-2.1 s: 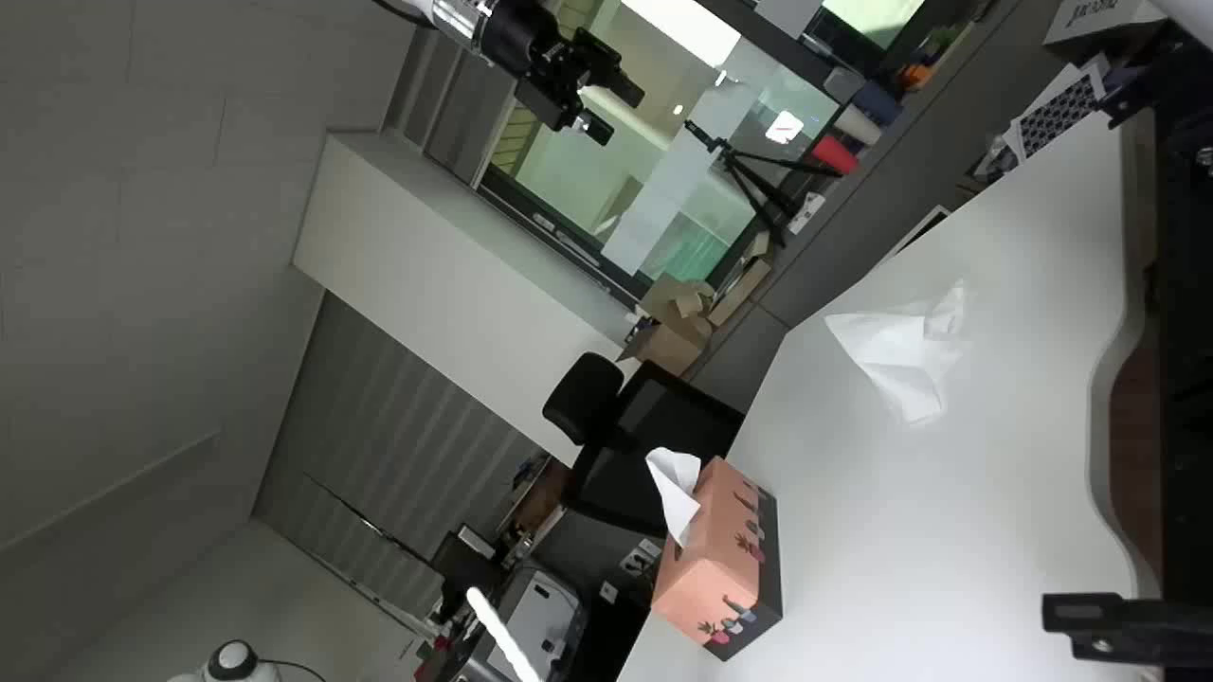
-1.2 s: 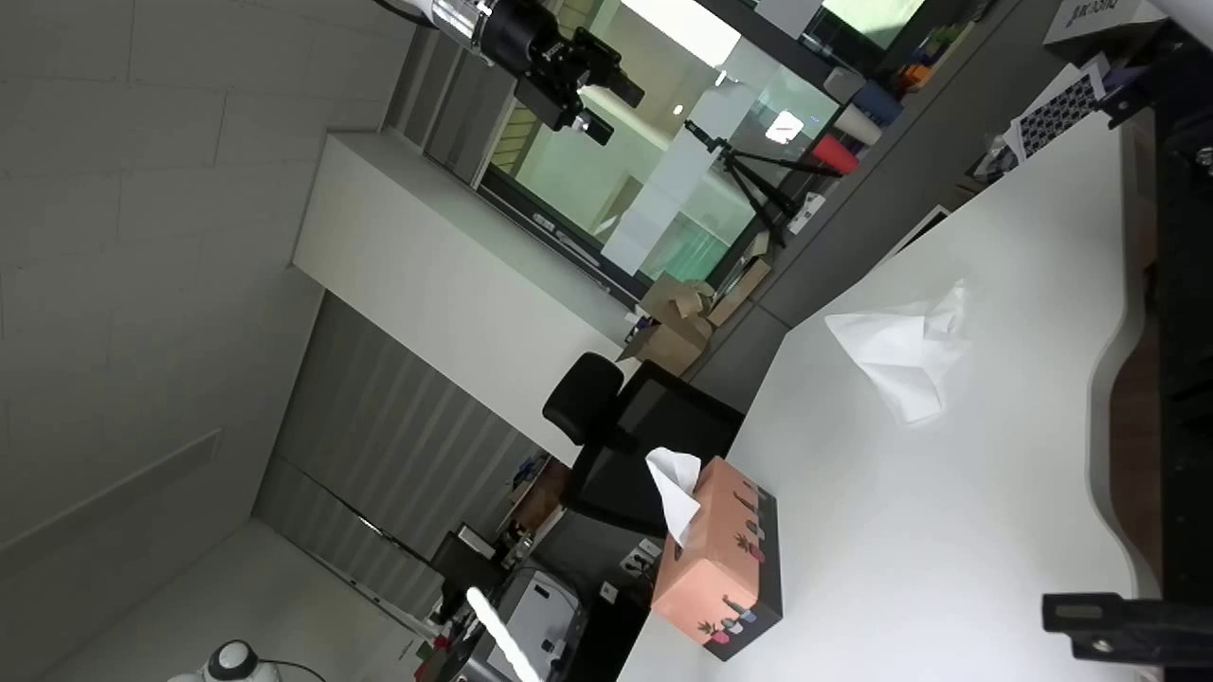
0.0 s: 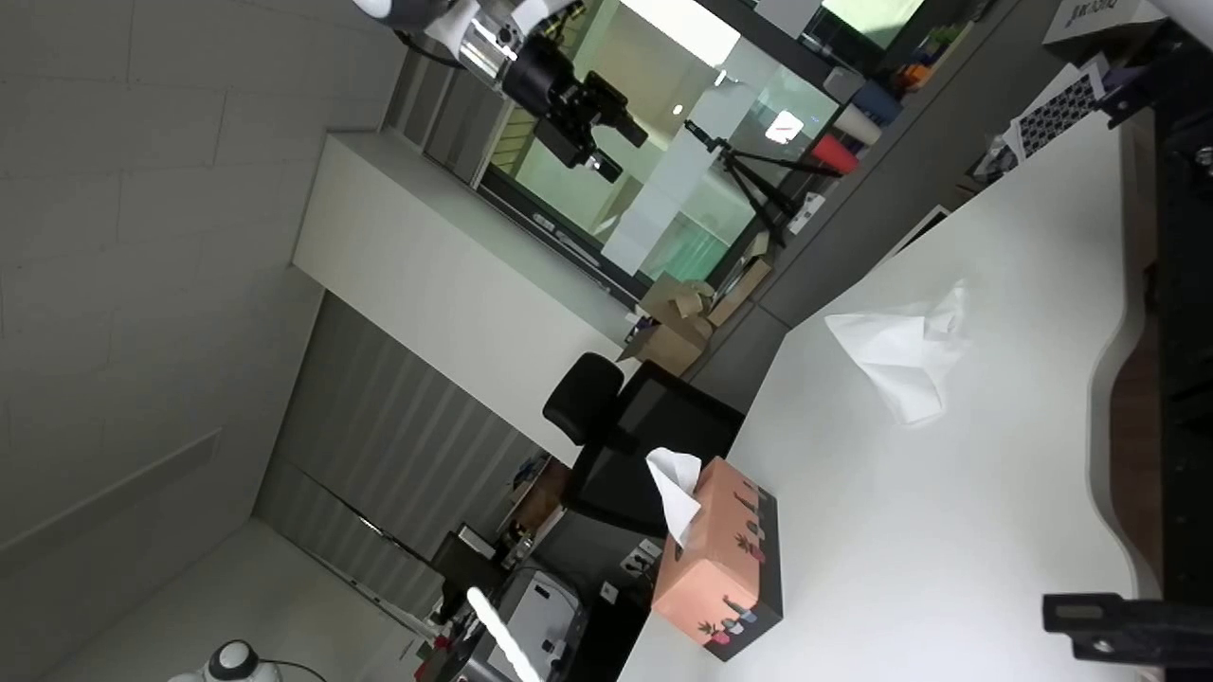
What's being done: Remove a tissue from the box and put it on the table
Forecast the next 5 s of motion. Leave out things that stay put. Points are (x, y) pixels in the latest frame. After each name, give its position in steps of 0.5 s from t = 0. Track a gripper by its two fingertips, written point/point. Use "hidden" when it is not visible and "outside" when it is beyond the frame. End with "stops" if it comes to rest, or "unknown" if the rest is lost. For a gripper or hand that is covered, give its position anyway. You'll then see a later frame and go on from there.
black robot gripper: (643, 140)/(616, 176) (650, 247)/(628, 286) (650, 292)/(628, 329) (650, 309)/(627, 345) (651, 311)/(629, 345) (651, 332)/(624, 365) (648, 364)/(616, 400) (650, 410)/(604, 458) (660, 430)/(608, 481) (660, 447)/(616, 489) (675, 468)/(654, 485)

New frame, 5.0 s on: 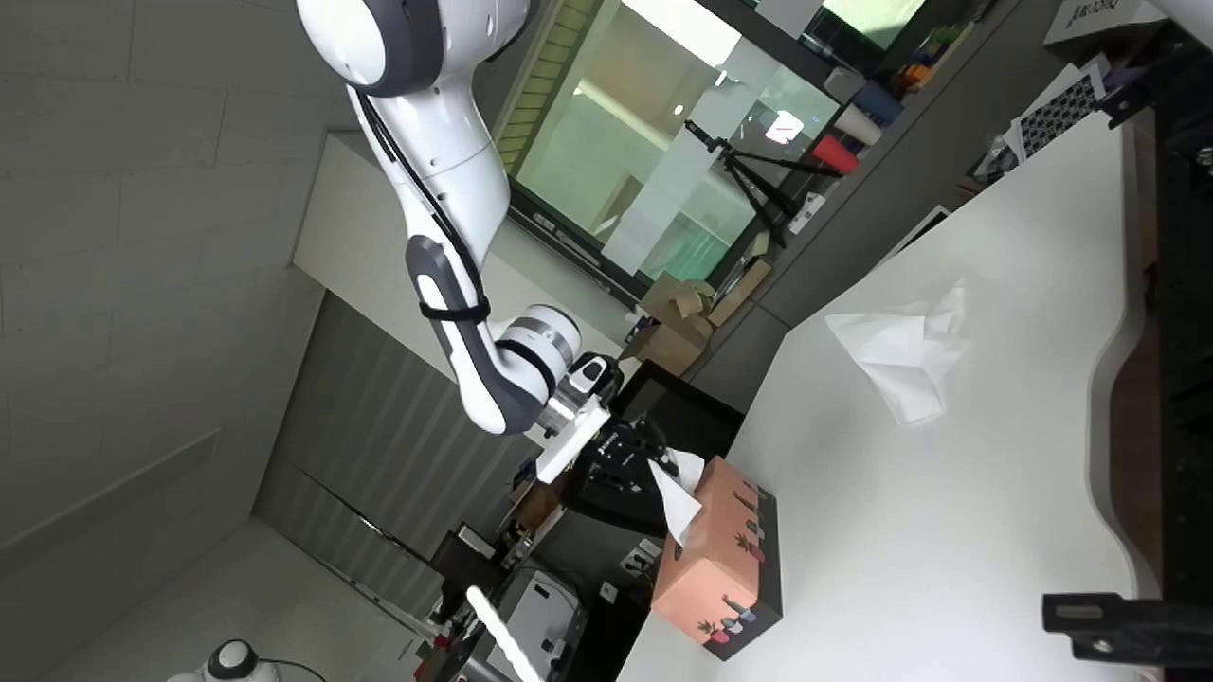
white tissue: (677, 491) (665, 489) (646, 464) (650, 395) (695, 335) (758, 284) (768, 294) (785, 280) (824, 307) (846, 337) (855, 358)
black robot gripper: (675, 468)/(654, 485) (656, 468)/(647, 476) (625, 426)/(620, 431) (624, 349)/(619, 355) (667, 292)/(665, 298) (727, 244)/(727, 250) (743, 244)/(743, 250) (768, 227)/(768, 233) (811, 256)/(811, 261) (815, 311)/(813, 317) (814, 342)/(807, 351)

